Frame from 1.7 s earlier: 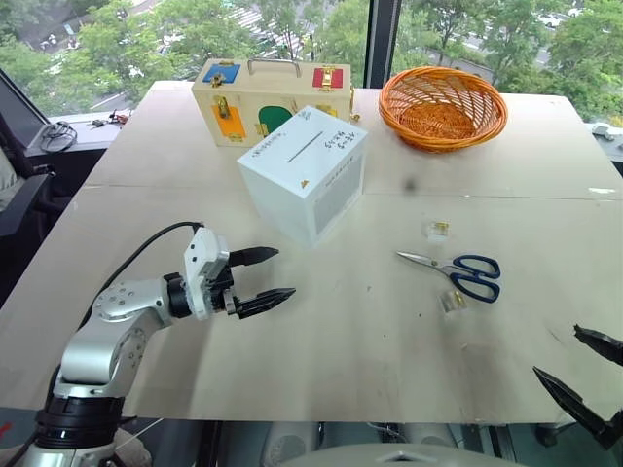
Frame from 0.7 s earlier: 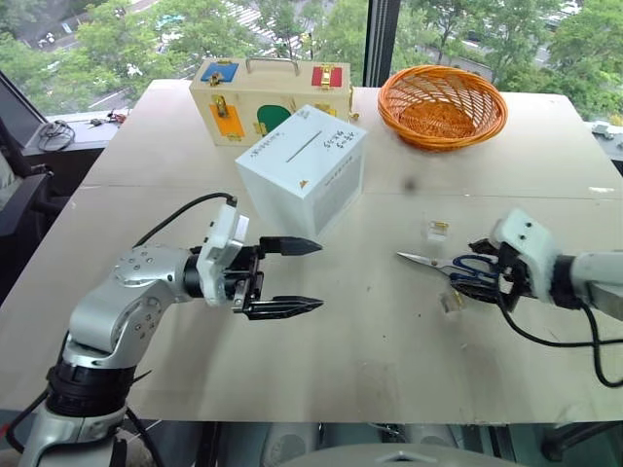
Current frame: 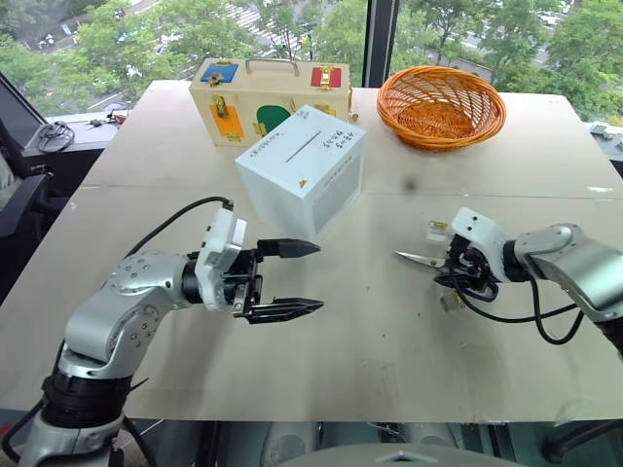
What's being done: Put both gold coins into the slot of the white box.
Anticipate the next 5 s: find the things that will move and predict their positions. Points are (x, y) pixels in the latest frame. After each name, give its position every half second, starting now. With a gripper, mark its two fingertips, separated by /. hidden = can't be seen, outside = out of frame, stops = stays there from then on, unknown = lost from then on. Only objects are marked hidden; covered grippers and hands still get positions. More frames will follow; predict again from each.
blue-handled scissors: (459, 272) (489, 280) (518, 287) (552, 298) (594, 320) stops
gold coin: (458, 299) (458, 299) (458, 299) (458, 299) (458, 299) (458, 299) (458, 299) (458, 299) (458, 291) (457, 278) (423, 256)
left gripper: (320, 248)/(324, 304) (318, 246)/(323, 300) (316, 244)/(321, 297) (316, 241)/(322, 294) (325, 236)/(329, 290) (328, 235)/(332, 288) (332, 236)/(333, 289) (331, 238)/(332, 291) (332, 239)/(334, 291) (336, 239)/(337, 290) (364, 233)/(363, 268)
right gripper: (448, 253)/(433, 279) (471, 259)/(461, 279) (494, 265)/(488, 279) (527, 275)/(523, 283) (569, 284)/(560, 293) (509, 259)/(480, 275) (467, 287)/(448, 298) (456, 296)/(443, 305) (457, 290)/(448, 298) (460, 278)/(456, 283) (428, 254)/(425, 262)

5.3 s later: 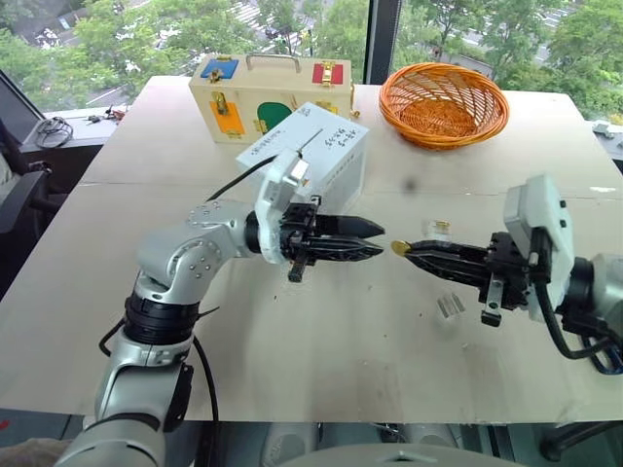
gold coin: (400, 248) (390, 243) (386, 235) (353, 186) (310, 140) (298, 134) (305, 139) hidden hidden hidden hidden
left gripper: (386, 231)/(384, 250) (392, 234)/(390, 252) (384, 233)/(384, 239) (352, 184)/(353, 188) (311, 139)/(311, 143) (301, 132)/(301, 136) (307, 138)/(308, 142) (323, 128)/(326, 134) (334, 221)/(340, 259) (336, 236)/(344, 275) (332, 240)/(340, 279)
right gripper: (407, 245)/(404, 254) (397, 240)/(394, 250) (403, 234)/(397, 251) (448, 203)/(422, 261) (486, 184)/(453, 246) (491, 192)/(454, 251) (499, 180)/(458, 241) (491, 186)/(451, 242) (460, 202)/(444, 219) (456, 215)/(446, 229) (443, 218)/(437, 226)

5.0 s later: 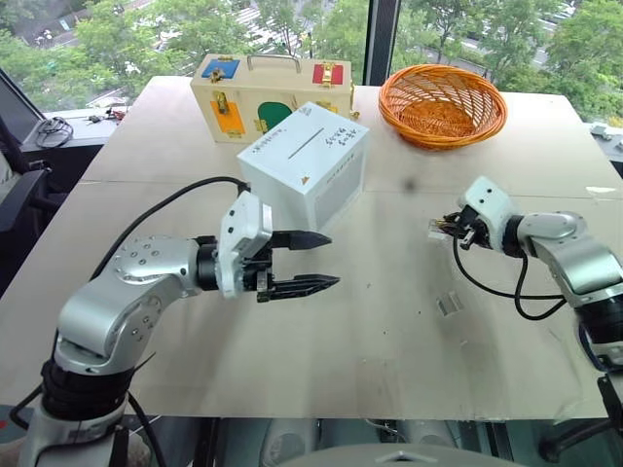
gold coin: (441, 225) (437, 210) (433, 191) (409, 200) (394, 208) (389, 212) (386, 213) (386, 211) (357, 133) (311, 128) (305, 132)
left gripper: (332, 240)/(340, 279) (341, 220)/(350, 255) (354, 194)/(364, 224) (377, 193)/(380, 209) (385, 203)/(386, 217) (384, 206)/(384, 218) (384, 210)/(384, 216) (383, 209)/(383, 215) (354, 133)/(355, 138) (311, 128)/(311, 132) (306, 133)/(306, 137)
right gripper: (443, 218)/(437, 226) (440, 205)/(435, 213) (437, 188)/(433, 196) (416, 197)/(411, 207) (401, 205)/(396, 215) (396, 208)/(391, 219) (393, 209)/(388, 220) (392, 207)/(386, 219) (460, 181)/(432, 238) (498, 159)/(459, 225) (507, 147)/(461, 218)

